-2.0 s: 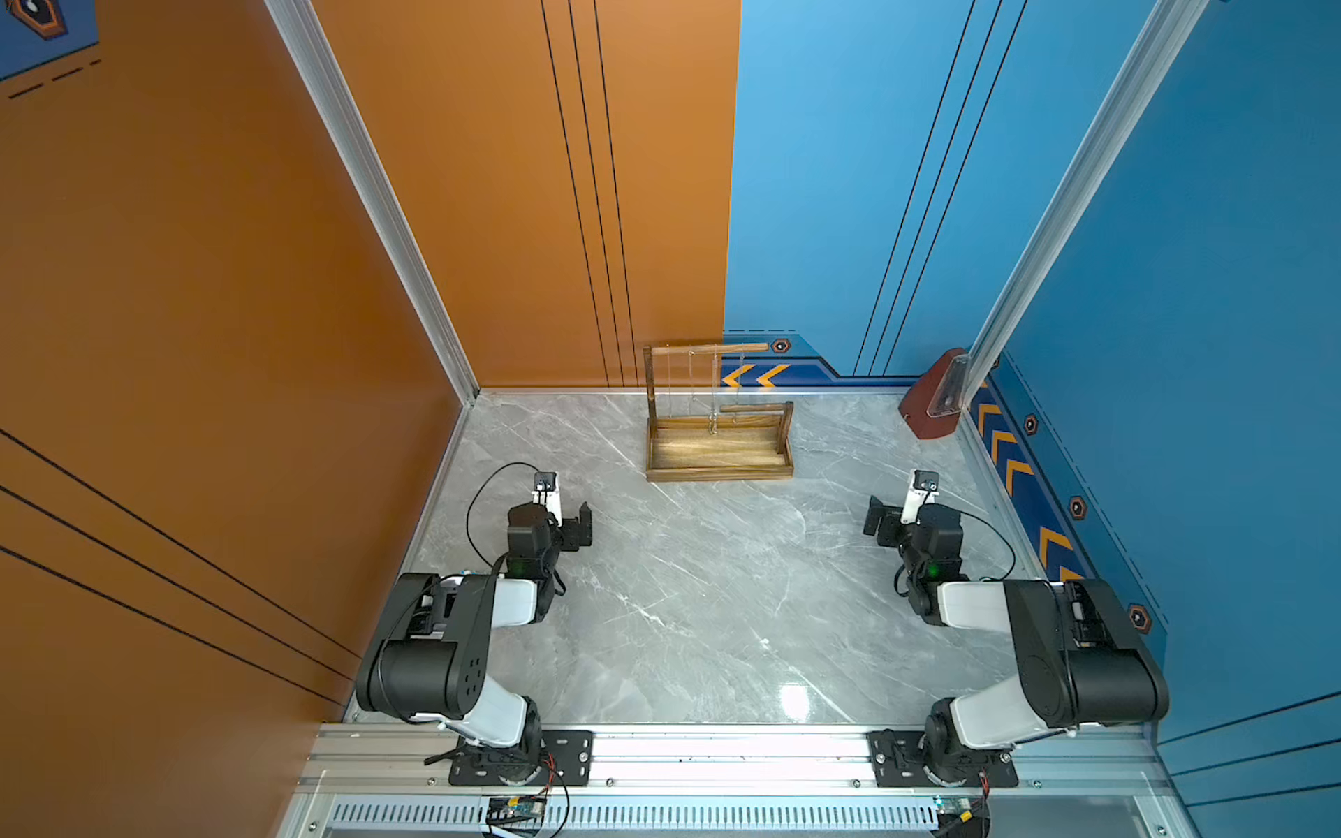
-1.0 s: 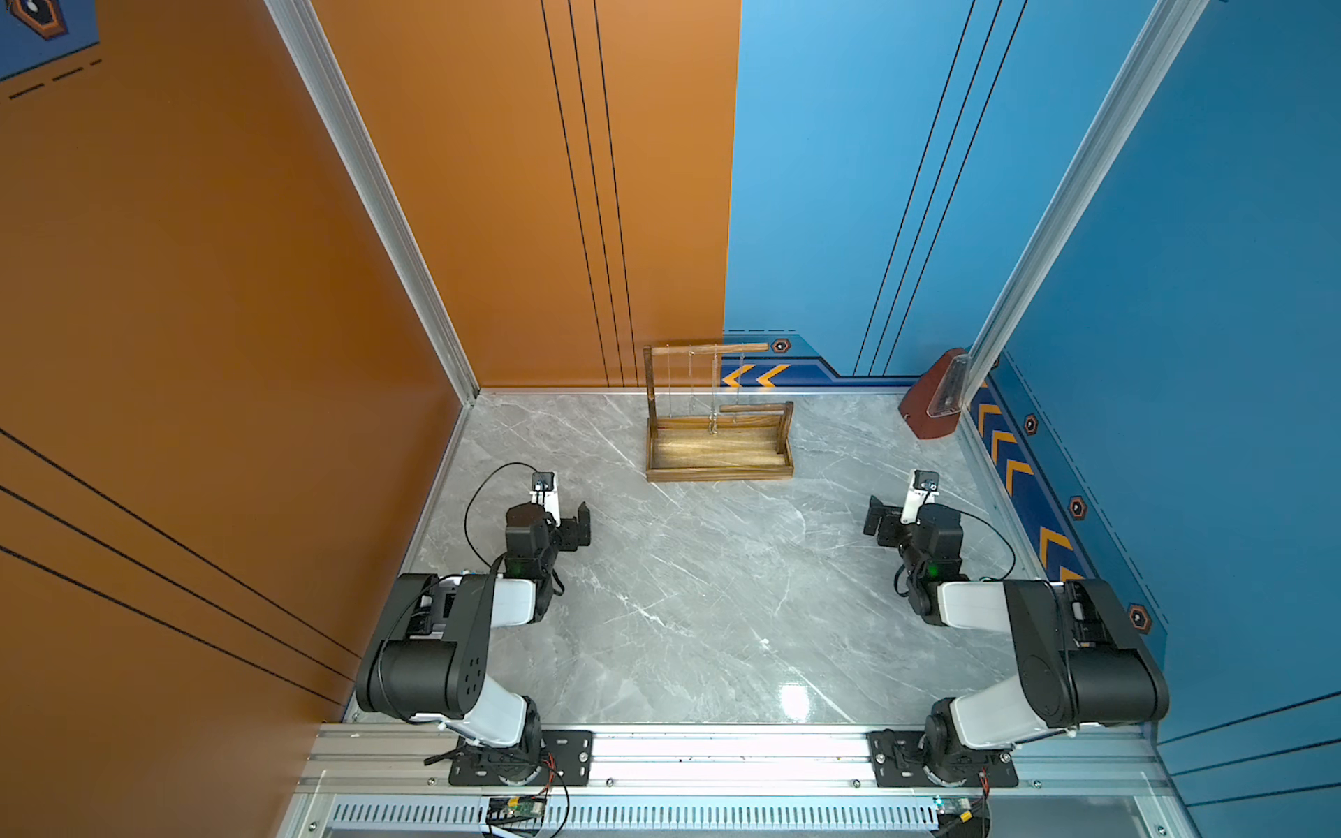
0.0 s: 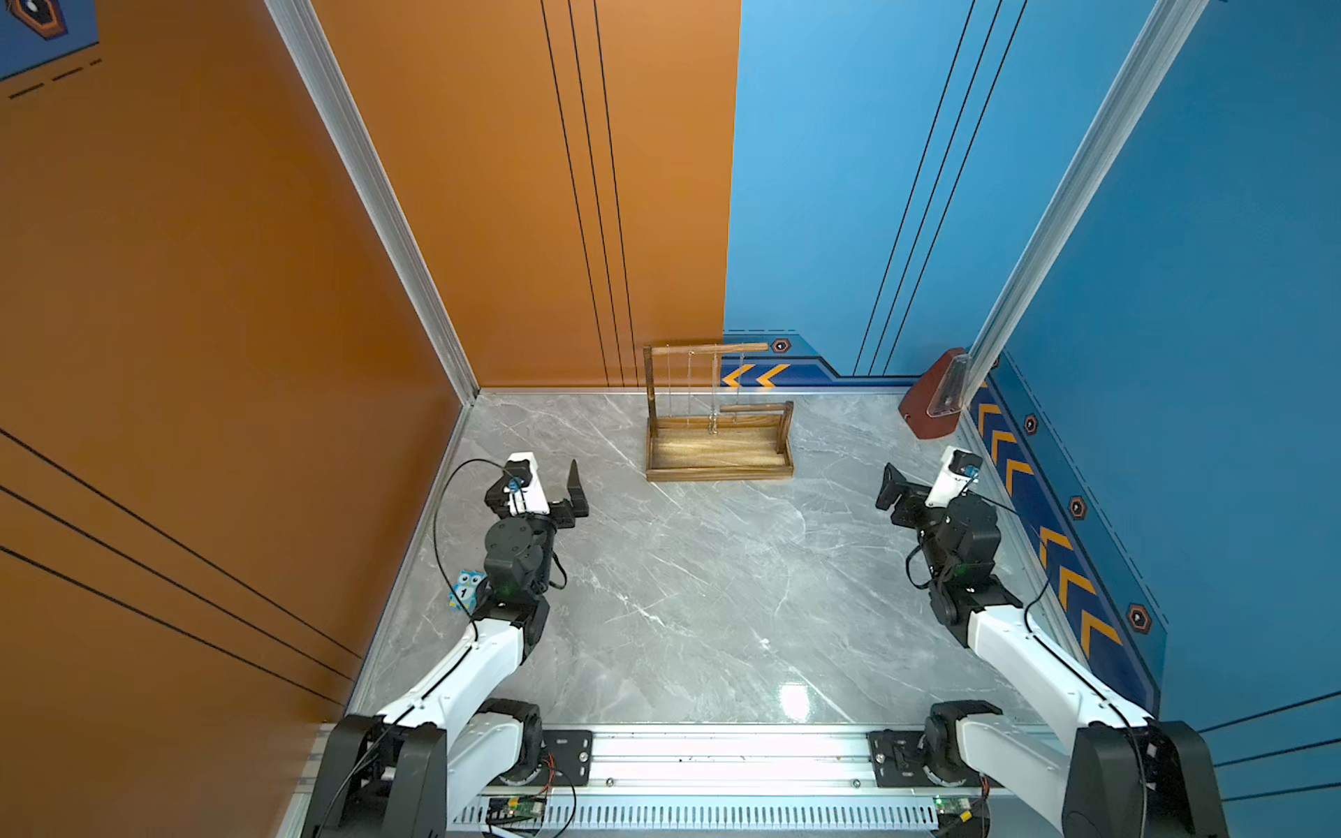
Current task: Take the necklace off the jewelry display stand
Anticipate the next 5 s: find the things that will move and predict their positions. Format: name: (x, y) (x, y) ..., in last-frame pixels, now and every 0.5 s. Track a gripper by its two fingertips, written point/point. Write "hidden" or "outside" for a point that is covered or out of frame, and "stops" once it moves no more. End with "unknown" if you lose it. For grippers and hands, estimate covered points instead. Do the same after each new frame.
robot's left gripper: (516, 467)/(573, 463) (496, 446)/(533, 427) (525, 452)/(558, 428) (603, 410)/(654, 406) (623, 461)/(671, 455) (628, 465)/(674, 454) (631, 464)/(677, 451) stops
robot's right gripper: (889, 467)/(942, 479) (923, 471)/(967, 500) (919, 474)/(963, 504) (894, 463)/(941, 485) (840, 413)/(888, 422) (763, 388)/(795, 395) (732, 380)/(757, 386) (732, 369)/(750, 373) (735, 357)/(751, 360) stops

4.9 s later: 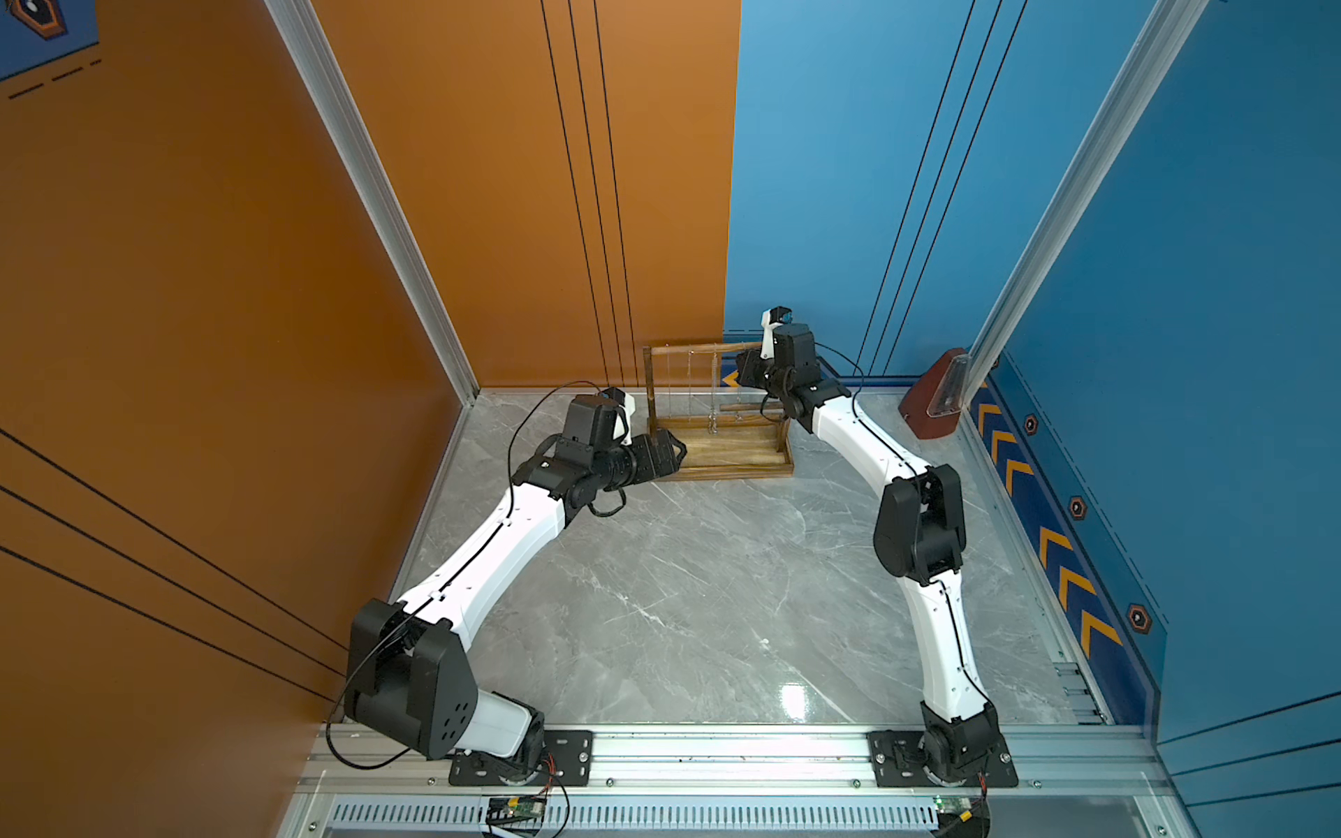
thin silver pendant necklace: (740, 385) (740, 385) (742, 385) (754, 382) (762, 381) (771, 383) (781, 379) (790, 372) (807, 363) (819, 375) (834, 412)
robot's left gripper: (641, 464)/(685, 450) (643, 465)/(687, 451) (643, 465)/(687, 451) (644, 465)/(687, 451) (644, 465)/(687, 451) (644, 465)/(687, 451) (642, 464)/(684, 450) (641, 463)/(684, 450) (648, 457)/(691, 449) (678, 452)/(721, 457) (731, 481)/(764, 506)
robot's right gripper: (738, 357)/(744, 358) (741, 359)/(742, 359) (747, 357)/(748, 357) (758, 345)/(759, 346) (767, 340)/(768, 341) (780, 339)/(781, 339) (788, 331)/(789, 331) (799, 317)/(800, 317) (818, 296)/(819, 296) (829, 307)/(830, 307) (847, 359)/(848, 359)

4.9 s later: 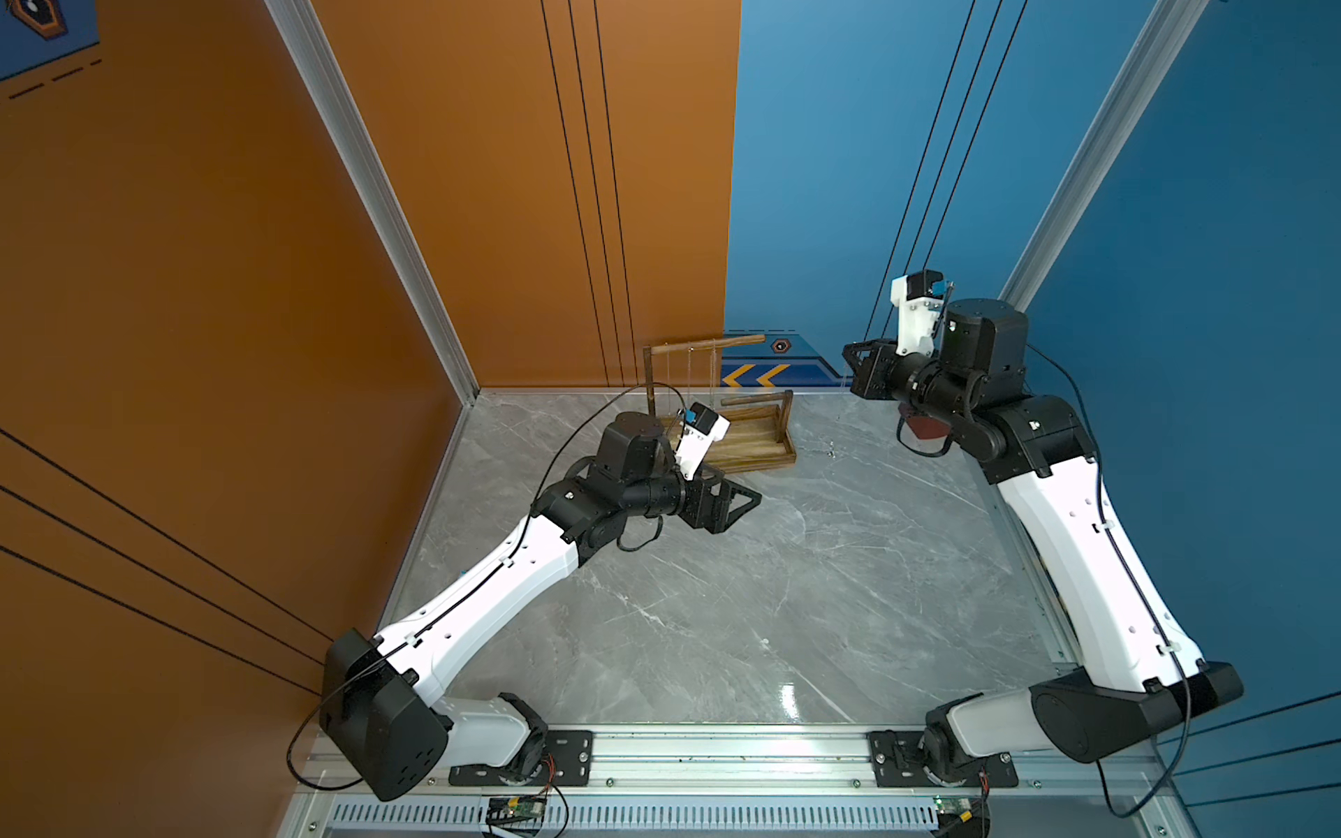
thin silver pendant necklace: (834, 404) (834, 463) (816, 490) (797, 513) (774, 519) (769, 516) (767, 515) (767, 514) (768, 511) (763, 512) (745, 519)
robot's left gripper: (725, 477)/(759, 500) (755, 501)/(783, 531) (771, 509)/(798, 537) (767, 510)/(797, 541) (748, 488)/(778, 512) (754, 497)/(778, 516) (765, 511)/(782, 525) (774, 517)/(785, 528) (775, 516)/(780, 521) (768, 516)/(771, 518) (748, 539)/(752, 541)
robot's right gripper: (845, 351)/(847, 351) (849, 412)/(850, 412) (829, 451)/(830, 451) (808, 466)/(809, 466) (779, 474)/(780, 474) (774, 472)/(775, 472) (776, 469)/(777, 469) (773, 469)/(774, 469) (775, 466)/(776, 466) (774, 465)/(775, 464) (753, 474)/(753, 474)

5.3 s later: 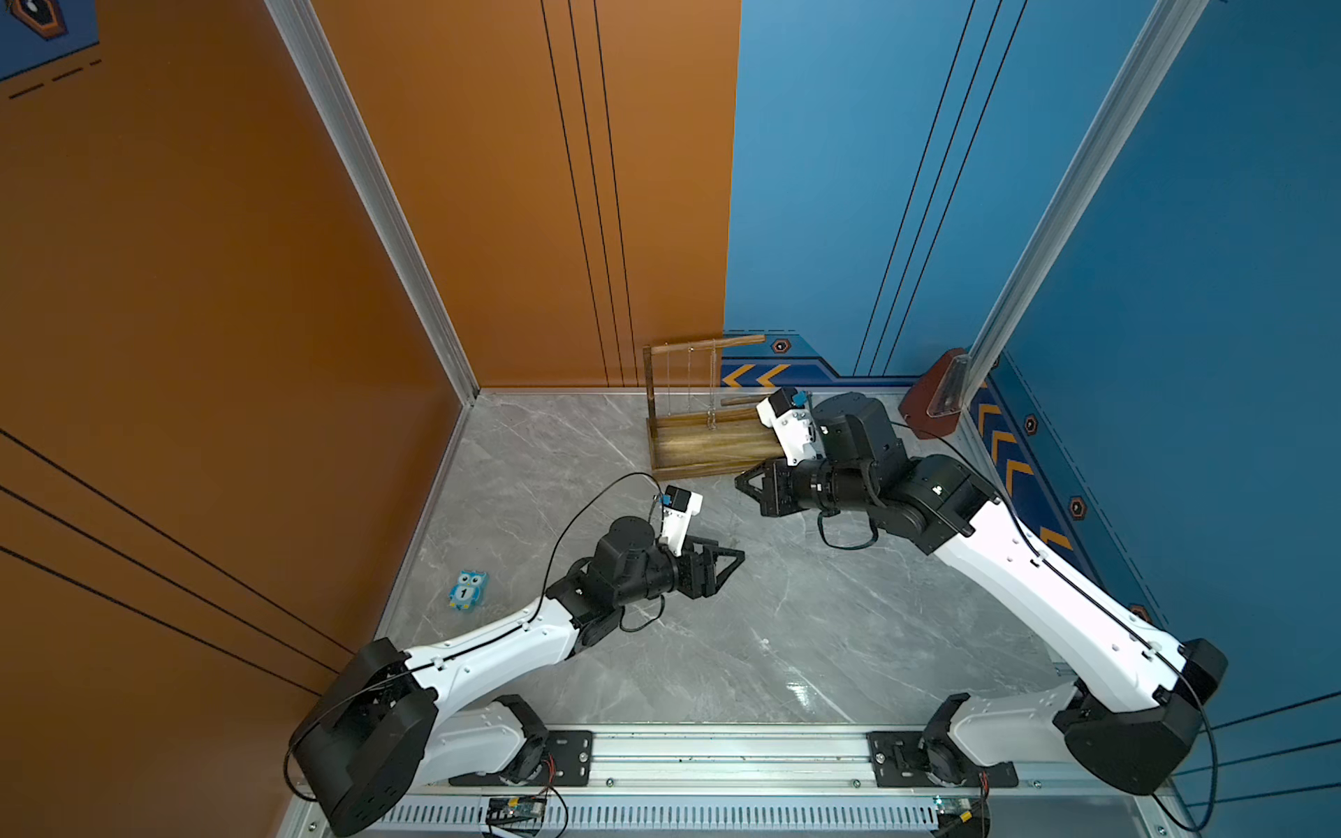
thin silver pendant necklace: (731, 524) (732, 525) (740, 524) (744, 524) (749, 520) (750, 520) (746, 520) (726, 536) (691, 572) (685, 581) (679, 590)
robot's left gripper: (718, 545)/(743, 556) (714, 534)/(738, 547) (730, 536)/(750, 555) (737, 519)/(756, 540) (754, 511)/(770, 532) (764, 517)/(772, 527) (761, 523)/(764, 527) (724, 544)/(727, 546) (679, 587)/(696, 593) (667, 590)/(697, 601) (633, 575)/(664, 584)
robot's right gripper: (737, 483)/(738, 483) (736, 484)/(737, 484) (746, 478)/(747, 478) (749, 478)/(750, 478) (754, 474)/(755, 474) (757, 471)/(758, 471) (753, 475)/(754, 475) (734, 497)/(735, 497) (694, 534)/(695, 534) (681, 541)/(682, 541) (678, 562)/(679, 561)

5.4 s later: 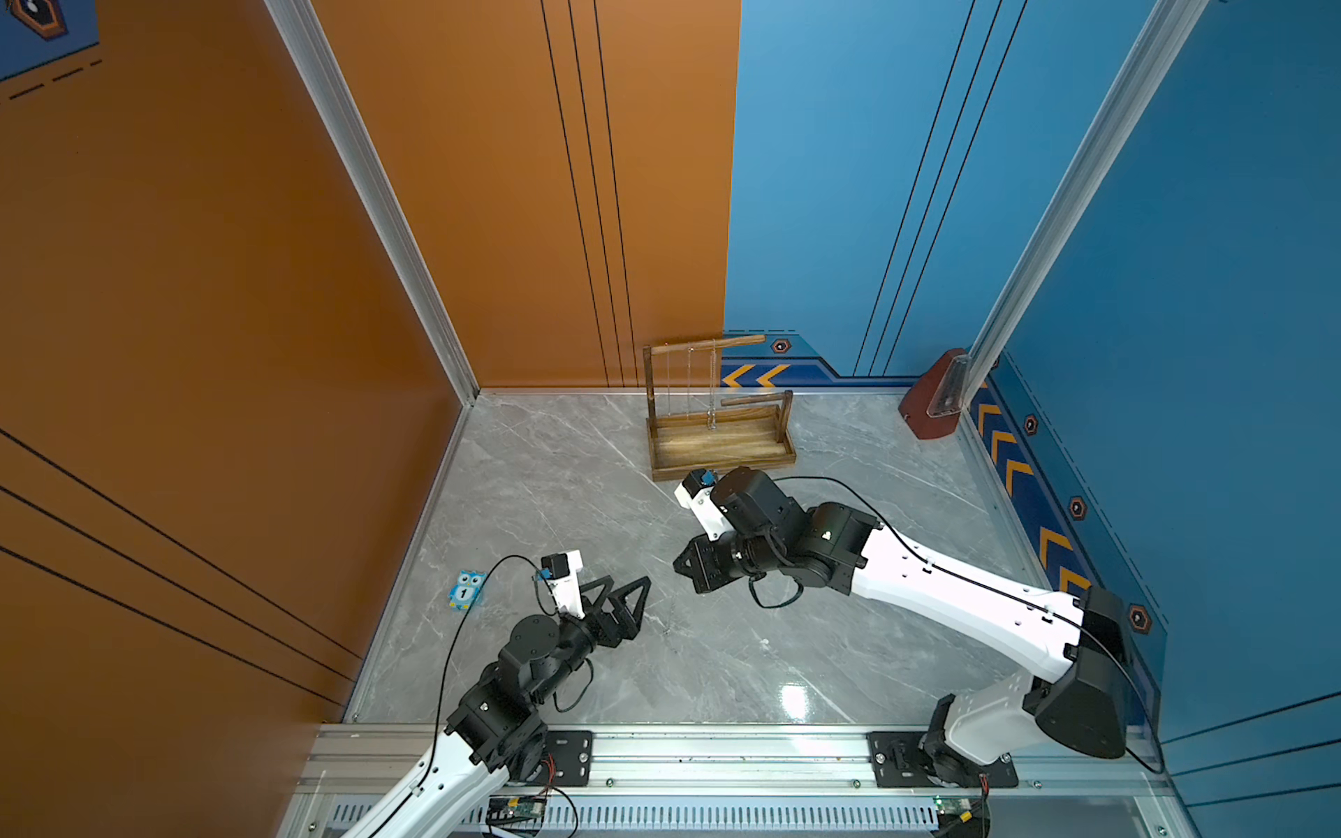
thin silver pendant necklace: (675, 597) (676, 587) (678, 578) (679, 569) (680, 564) (680, 560) (679, 559) (679, 559) (679, 559) hidden hidden
robot's left gripper: (612, 580)/(648, 581) (598, 583)/(637, 579) (603, 591)/(644, 586) (606, 589)/(647, 584) (633, 592)/(664, 592) (658, 592)/(687, 594) (664, 590)/(689, 592) (669, 587)/(683, 588) stops
robot's right gripper: (676, 566)/(677, 566) (670, 559)/(671, 559) (671, 539)/(672, 539) (675, 529)/(675, 529) (678, 522)/(679, 522) (681, 505)/(682, 505) stops

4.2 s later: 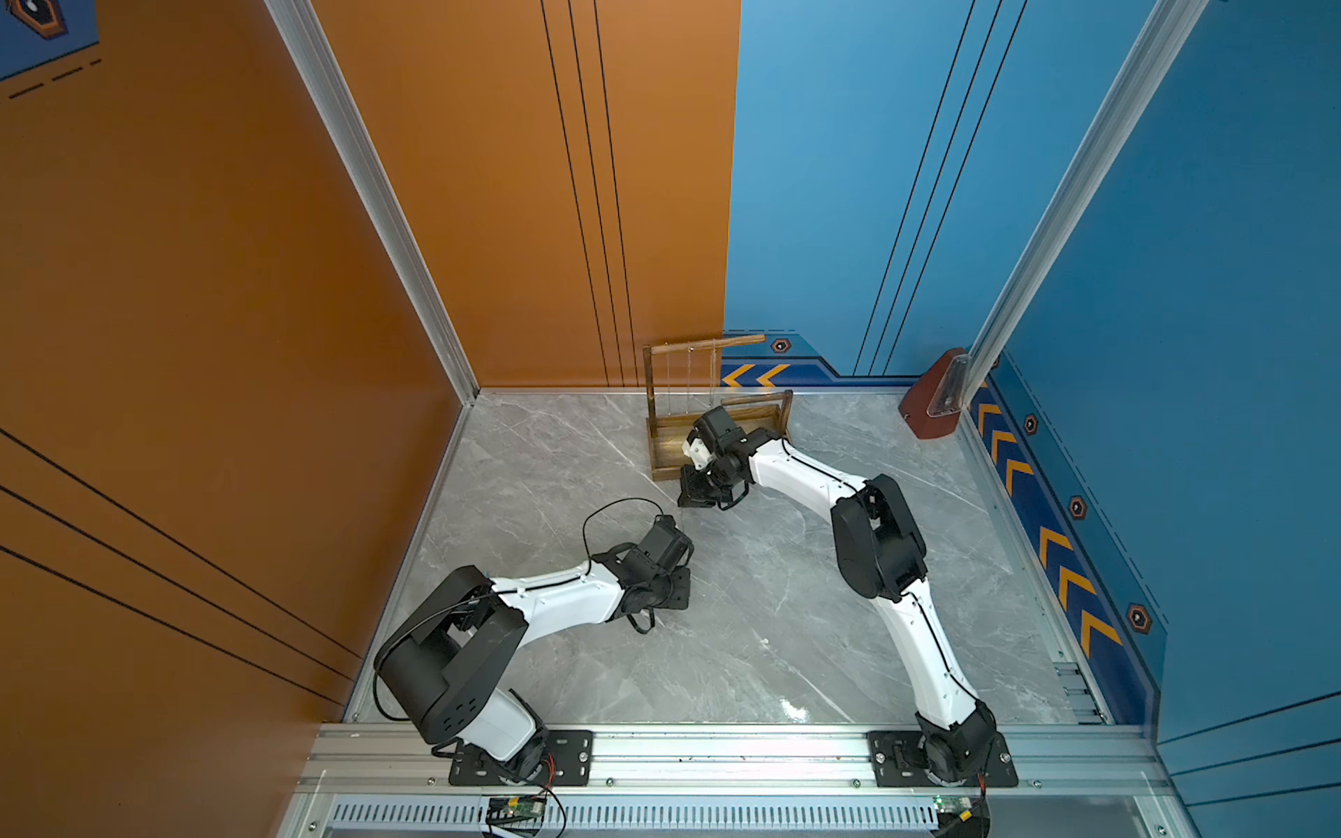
robot's left gripper: (670, 589)/(682, 590) (676, 585)/(687, 587) (677, 587)/(682, 589) (669, 597)/(674, 598) (666, 601)/(674, 602) (661, 612)/(675, 612) (652, 618)/(683, 619) (651, 577)/(692, 573) (631, 550)/(668, 539) (627, 513)/(674, 506) (634, 512)/(684, 512)
robot's right gripper: (680, 503)/(681, 503) (679, 504)/(679, 504) (678, 504)/(680, 504) (675, 506)/(679, 506) (672, 504)/(680, 505) (668, 492)/(682, 495) (670, 489)/(686, 492) (687, 478)/(703, 480) (743, 518)/(751, 518) (820, 501)/(847, 508) (844, 487)/(864, 494)

